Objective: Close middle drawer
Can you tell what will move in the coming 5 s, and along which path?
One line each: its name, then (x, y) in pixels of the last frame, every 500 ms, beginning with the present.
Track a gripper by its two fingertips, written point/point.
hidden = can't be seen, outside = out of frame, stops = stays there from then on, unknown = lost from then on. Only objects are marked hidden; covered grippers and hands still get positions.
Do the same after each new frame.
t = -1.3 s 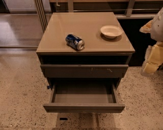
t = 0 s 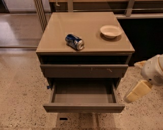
gray wooden drawer: (84, 96) (84, 96) (84, 96) (84, 96) (84, 96) (84, 96) (84, 96) (84, 96) (84, 95) (84, 93) (84, 92)
robot gripper: (126, 101)/(135, 65) (116, 107)/(127, 78) (112, 105)/(121, 86) (112, 100)/(117, 90) (113, 99)/(115, 94) (113, 102)/(113, 100) (107, 107)/(107, 105) (104, 109)/(104, 107) (103, 109)/(103, 107) (101, 108)/(101, 106) (100, 105)/(100, 104)

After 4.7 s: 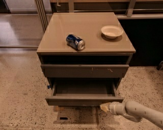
gray wooden drawer: (84, 93) (84, 92) (84, 90) (84, 89) (84, 87) stops
robot gripper: (100, 107)/(100, 105) (101, 105)/(101, 103) (101, 103)/(101, 102) (100, 98)/(100, 97) (101, 94)/(101, 93) (99, 93)/(99, 91) (100, 93)/(100, 92) (102, 95)/(102, 94) (102, 99)/(102, 98) (102, 100)/(104, 97) (100, 102)/(106, 96)

